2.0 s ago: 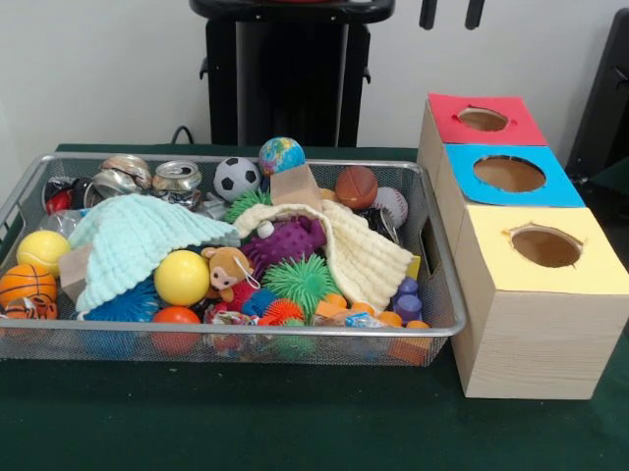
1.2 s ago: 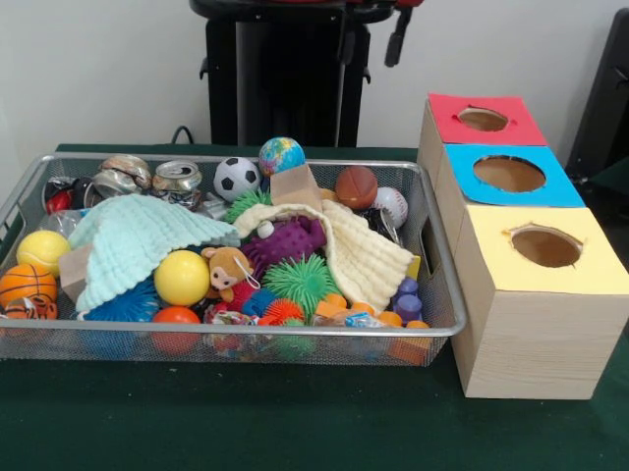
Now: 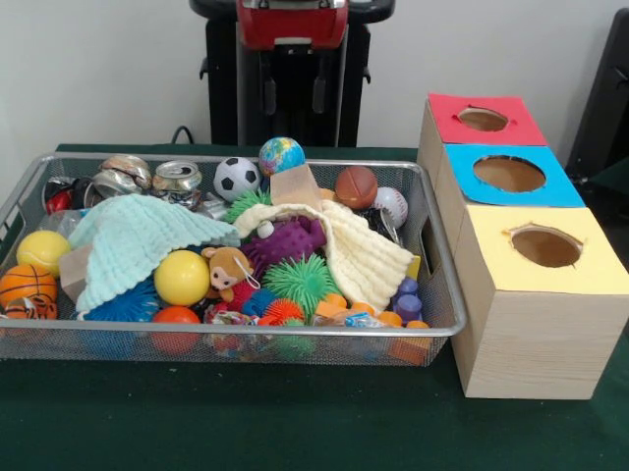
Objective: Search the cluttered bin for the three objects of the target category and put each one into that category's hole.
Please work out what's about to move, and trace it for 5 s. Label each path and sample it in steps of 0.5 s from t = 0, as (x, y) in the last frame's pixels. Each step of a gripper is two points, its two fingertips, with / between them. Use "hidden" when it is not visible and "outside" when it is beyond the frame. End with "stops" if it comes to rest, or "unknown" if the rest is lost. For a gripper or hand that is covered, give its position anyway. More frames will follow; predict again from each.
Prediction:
gripper: (310, 109)/(273, 111) (272, 140)/(232, 142) (280, 161)/(242, 165) (285, 165)/(247, 170) (278, 170)/(239, 175) (278, 190)/(239, 196) (280, 219)/(241, 225) (284, 235)/(247, 241) (278, 252)/(243, 259) (274, 260)/(238, 267) (276, 266)/(242, 273)

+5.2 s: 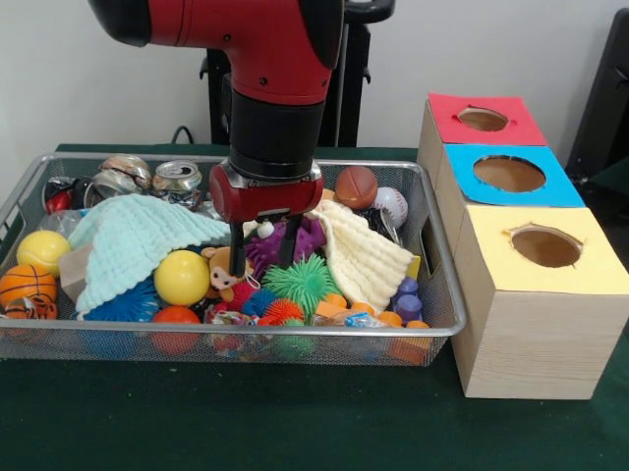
small brown plush monkey: (226, 273) (226, 273) (226, 273) (226, 273) (226, 277) (225, 281) (223, 280) (220, 279) (220, 274) (228, 251) (258, 219)
smooth yellow ball: (182, 278) (182, 278) (182, 278) (182, 278) (177, 278) (171, 278) stops
gripper: (275, 269)/(241, 276) (271, 270)/(236, 277) (264, 263)/(230, 270) (252, 261)/(218, 267) (240, 271)/(207, 277) (240, 285)/(208, 291) (236, 289)/(203, 295) (220, 291)/(215, 292) (220, 290)/(216, 291) (227, 262)/(223, 263) (258, 229)/(254, 229)

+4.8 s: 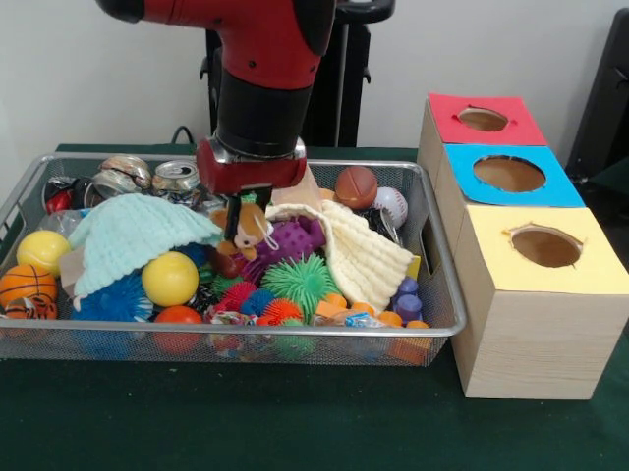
small brown plush monkey: (240, 230) (286, 203) (359, 173) (406, 135) (450, 106) (473, 93) (472, 80) (470, 81) (484, 101) stops
gripper: (249, 234)/(245, 235) (308, 207)/(303, 208) (372, 178)/(367, 179) (421, 138)/(417, 140) (463, 111)/(459, 113) (481, 99)/(478, 101) (475, 87)/(472, 89) (480, 95)/(477, 97) (493, 110)/(490, 112) stops

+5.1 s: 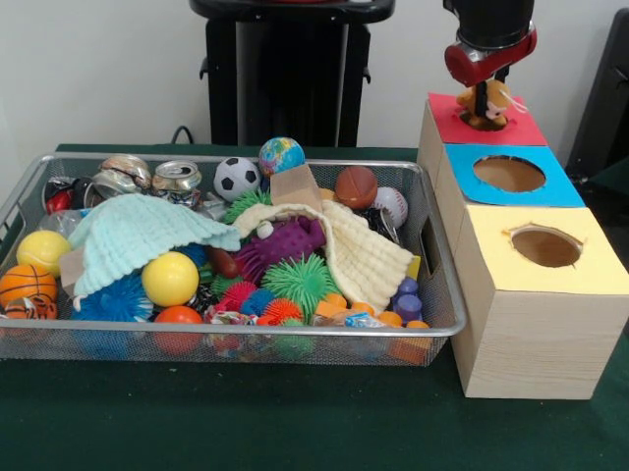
gripper: (492, 112)/(489, 114) (501, 106)/(478, 120) (498, 107)/(475, 120) (493, 104)/(470, 116) (493, 100)/(470, 111) (484, 100)/(462, 110) (480, 99)/(458, 108) (483, 97)/(460, 105) (488, 95)/(466, 103) (490, 95)/(467, 103) (495, 95)/(472, 103)

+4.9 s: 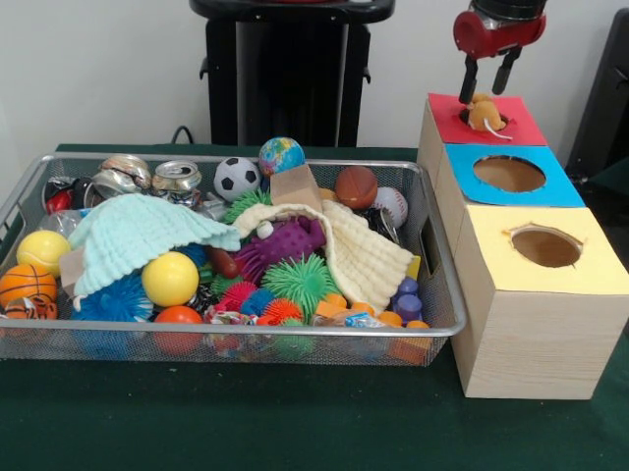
gripper: (494, 95)/(471, 103) (496, 99)/(482, 104) (489, 103)/(489, 103) (487, 104)/(487, 104) (477, 116)/(477, 116) (478, 159)/(478, 159) (482, 158)/(482, 158) (487, 141)/(487, 141) (466, 106)/(466, 106) (464, 69)/(464, 69) (451, 74)/(451, 74)

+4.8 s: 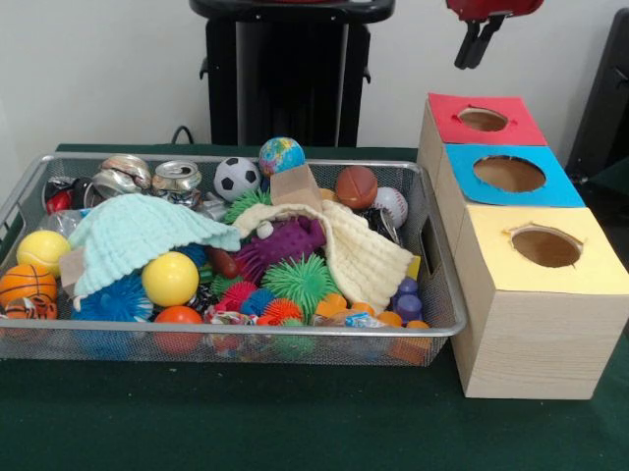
gripper: (466, 68)/(466, 68) (405, 92)/(405, 92) (298, 141)/(298, 141) (246, 173)/(246, 173) (228, 196)/(228, 196) (239, 204)/(239, 204) (250, 211)/(250, 211) (229, 214)/(229, 214) (215, 216)/(212, 217) (235, 217)/(201, 226) (206, 218)/(173, 226)

